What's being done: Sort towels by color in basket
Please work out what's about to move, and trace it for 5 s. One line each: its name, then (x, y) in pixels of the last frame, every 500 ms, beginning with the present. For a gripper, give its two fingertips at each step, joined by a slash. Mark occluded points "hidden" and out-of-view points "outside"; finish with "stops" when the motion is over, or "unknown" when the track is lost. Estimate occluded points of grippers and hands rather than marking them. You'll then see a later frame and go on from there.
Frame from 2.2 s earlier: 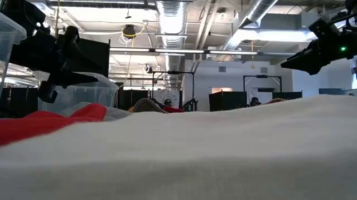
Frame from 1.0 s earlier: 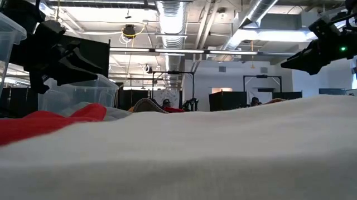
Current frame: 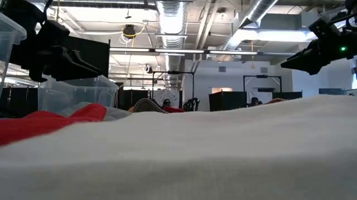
clear plastic bin: (77, 97) (69, 92) (65, 90) (67, 94) (72, 95) (79, 95) (79, 95) (79, 95) (79, 95) (78, 95) (75, 95)
robot's left gripper: (100, 76)/(97, 77) (101, 73)/(99, 71) (101, 70)/(100, 66) (100, 73)/(99, 69) (101, 57)/(98, 52) (95, 49)/(89, 43) (93, 22)/(87, 16) (104, 38)/(102, 38) (100, 60)/(96, 64) (90, 76)/(83, 77) (87, 88)/(80, 89)

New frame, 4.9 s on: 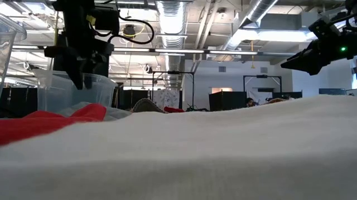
smooth grey towel: (96, 113) (96, 113) (96, 113) (96, 113) (96, 113) (96, 113) (100, 116) (105, 113) (131, 80) (106, 29) (81, 54)
robot's left gripper: (89, 88)/(81, 89) (78, 89)/(73, 88) (81, 87)/(69, 88) (95, 64)/(84, 64) (111, 53)/(95, 49) (115, 105)/(88, 110) (110, 134)/(82, 140) (96, 137)/(94, 137) (121, 75)/(120, 75) (101, 30)/(101, 30) (78, 49)/(78, 50)

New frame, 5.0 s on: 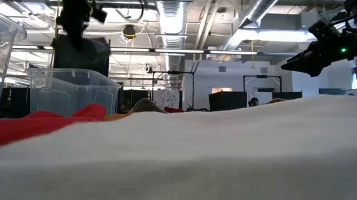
smooth grey towel: (81, 54) (78, 75) (76, 95) (79, 104) (81, 107) stops
grey towel with stitched edge: (148, 108) (148, 108) (148, 108) (148, 108) (148, 108) (148, 108) (148, 108) (148, 108) (149, 108) (154, 108) (160, 108)
robot's left gripper: (78, 49)/(78, 50) (77, 66)/(76, 67) (81, 65)/(79, 68) (87, 56)/(85, 61) (105, 47)/(102, 41) (136, 31)/(121, 22) (151, 80)/(135, 81) (171, 82)/(158, 83) (191, 77)/(182, 77) (189, 120)/(177, 128) (186, 142)/(177, 148)

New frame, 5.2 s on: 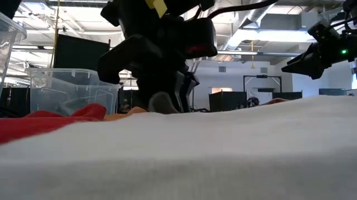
grey towel with stitched edge: (162, 108) (154, 88) (129, 50) (107, 35) (86, 55) (76, 74) (78, 91) (79, 104) stops
robot's left gripper: (180, 146)/(177, 148) (167, 92)/(166, 92) (132, 31)/(132, 31) (113, 21)/(113, 21) (85, 50)/(85, 51) (83, 67)/(84, 69) (83, 66)/(84, 69) (84, 65)/(84, 68) (94, 46)/(95, 47) (104, 32)/(103, 30) (106, 31)/(105, 29)
robot's right gripper: (281, 70)/(287, 63) (281, 70)/(287, 63) (281, 71)/(287, 64) (281, 71)/(287, 65) (281, 71)/(287, 65) (281, 71)/(287, 65) (281, 71)/(287, 65) (280, 67)/(287, 61) (276, 45)/(281, 57) (267, 23)/(262, 42) (220, 37)/(217, 50)

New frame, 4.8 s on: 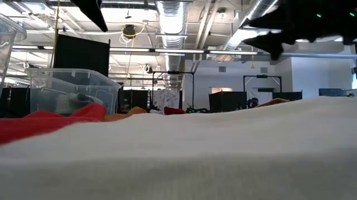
dark red towel: (174, 112) (174, 112) (171, 114) (168, 116) (148, 79) (107, 37) (59, 21) (11, 5) hidden hidden hidden
robot's left gripper: (106, 31)/(105, 29) (104, 29)/(102, 26) (101, 23)/(96, 18) (100, 22)/(96, 17) (99, 20)/(93, 15) (102, 17)/(97, 14) (102, 14)/(99, 12) (100, 15)/(97, 13) stops
robot's right gripper: (246, 24)/(241, 42) (199, 72)/(199, 78) (190, 131)/(192, 128) (181, 143)/(181, 141) (160, 99)/(160, 99) outside outside outside outside outside (12, 38)/(25, 58)

